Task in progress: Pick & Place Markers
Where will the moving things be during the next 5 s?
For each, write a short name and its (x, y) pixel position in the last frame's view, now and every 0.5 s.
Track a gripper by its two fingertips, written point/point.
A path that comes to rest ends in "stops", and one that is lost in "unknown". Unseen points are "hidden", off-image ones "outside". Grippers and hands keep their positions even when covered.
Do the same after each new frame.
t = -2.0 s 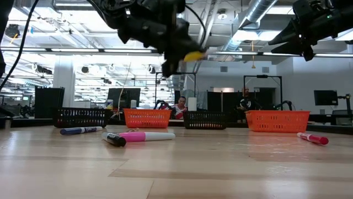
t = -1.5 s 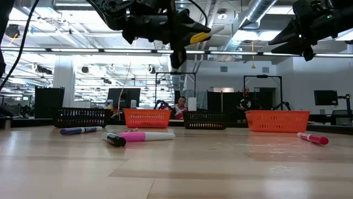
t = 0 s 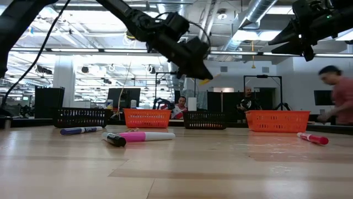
yellow highlighter: (210, 78) (206, 87) (203, 95) (199, 103) hidden hidden hidden hidden hidden hidden hidden
robot's left gripper: (211, 78)/(213, 77) (205, 96)/(206, 95) (203, 105)/(204, 104) (200, 105)/(201, 103) (199, 106)/(202, 104) (202, 84)/(205, 80) (192, 54)/(196, 49) (173, 66)/(179, 58) (162, 57)/(173, 47) (135, 46)/(150, 36) (118, 73)/(133, 66)

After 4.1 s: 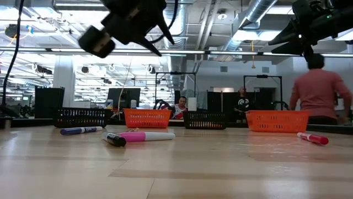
robot's left gripper: (159, 54)/(170, 44) (121, 52)/(136, 42) (118, 83)/(133, 77) (106, 113)/(123, 108) (94, 127)/(111, 124) (103, 132)/(119, 128) (92, 153)/(110, 150) (89, 151)/(106, 149) (91, 141)/(108, 138) (96, 140)/(113, 137) (102, 138)/(119, 134)

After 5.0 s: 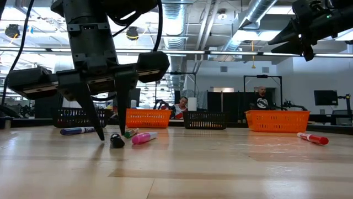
black marker: (117, 140) (105, 142) (101, 142) (101, 142) (99, 141) (104, 119) (140, 75) (195, 48) (199, 60) (197, 64) (199, 59)
robot's left gripper: (102, 138)/(119, 134) (95, 152)/(113, 148) (90, 156)/(97, 155) (89, 154)/(97, 153) (95, 141)/(101, 140) (99, 129)/(106, 127) (139, 80)/(144, 77) (201, 40)/(203, 36) (197, 59)/(200, 55) (195, 59)/(196, 56) (199, 52)/(201, 49)
robot's right gripper: (268, 46)/(270, 52) (268, 47)/(272, 53) (268, 47)/(272, 53) (268, 47)/(272, 53) (268, 47)/(272, 53) (268, 47)/(272, 53) (268, 47)/(272, 53) (268, 47)/(272, 53) (268, 47)/(272, 53) (265, 32)/(268, 39) (238, 26)/(238, 37)

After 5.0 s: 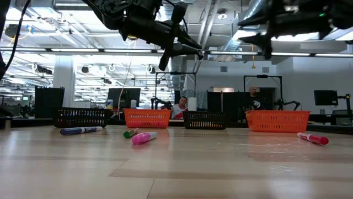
black marker: (199, 59) (199, 57) (200, 56) (200, 56) (201, 55) (202, 54) (208, 61) (208, 77) (208, 100) (209, 107) hidden
robot's left gripper: (199, 52)/(201, 49) (200, 50)/(201, 47) (200, 49)/(201, 46) (200, 49)/(201, 45) (200, 48)/(202, 44) (200, 50)/(202, 43) (179, 52)/(183, 42) (152, 73)/(159, 65) (152, 72)/(159, 63) stops
robot's right gripper: (238, 26)/(238, 37) (209, 35)/(210, 53) (197, 35)/(197, 54) (195, 37)/(196, 52) (195, 43)/(195, 46) (196, 46)/(196, 46) (203, 54)/(203, 55) (201, 69)/(201, 69) (197, 96)/(197, 96) (200, 108)/(200, 108) (200, 108)/(200, 108)

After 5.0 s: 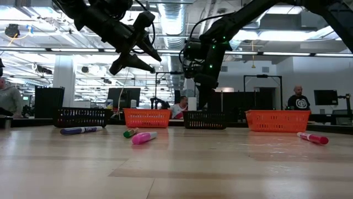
robot's left gripper: (153, 71)/(160, 62) (155, 66)/(162, 56) (154, 54)/(161, 40) (173, 62)/(182, 46) (170, 85)/(183, 69) (175, 55)/(185, 39) (193, 57)/(205, 42) (188, 91)/(203, 81) (149, 105)/(168, 99) (151, 102)/(171, 94) (148, 129)/(171, 123)
robot's right gripper: (200, 108)/(200, 108) (190, 77)/(191, 79) (202, 49)/(203, 52) (217, 33)/(217, 38) (238, 21)/(237, 26) (255, 12)/(252, 18) (259, 11)/(256, 17) (265, 7)/(262, 12) (281, 5)/(277, 12) (281, 12)/(277, 18) (281, 11)/(277, 18)

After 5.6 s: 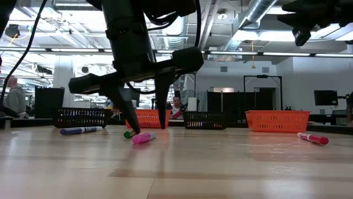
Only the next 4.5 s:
pink highlighter: (144, 138) (144, 138) (144, 138) (155, 138) (163, 137) (170, 131) (184, 104) (205, 72) (205, 69) (203, 69)
robot's left gripper: (138, 132)/(160, 127) (140, 140)/(163, 135) (139, 146)/(162, 141) (141, 146)/(158, 142) (160, 142)/(164, 141) (166, 138)/(172, 137) (183, 106)/(188, 103) (208, 69)/(211, 66) (207, 68)/(209, 65) (202, 68)/(204, 65)
robot's right gripper: (281, 12)/(277, 18) (281, 11)/(277, 18) (281, 11)/(277, 17) (281, 11)/(277, 17) (281, 10)/(277, 17) (281, 10)/(277, 17) (281, 10)/(277, 17) (281, 10)/(277, 17) (269, 16)/(267, 22) (255, 27)/(255, 32)

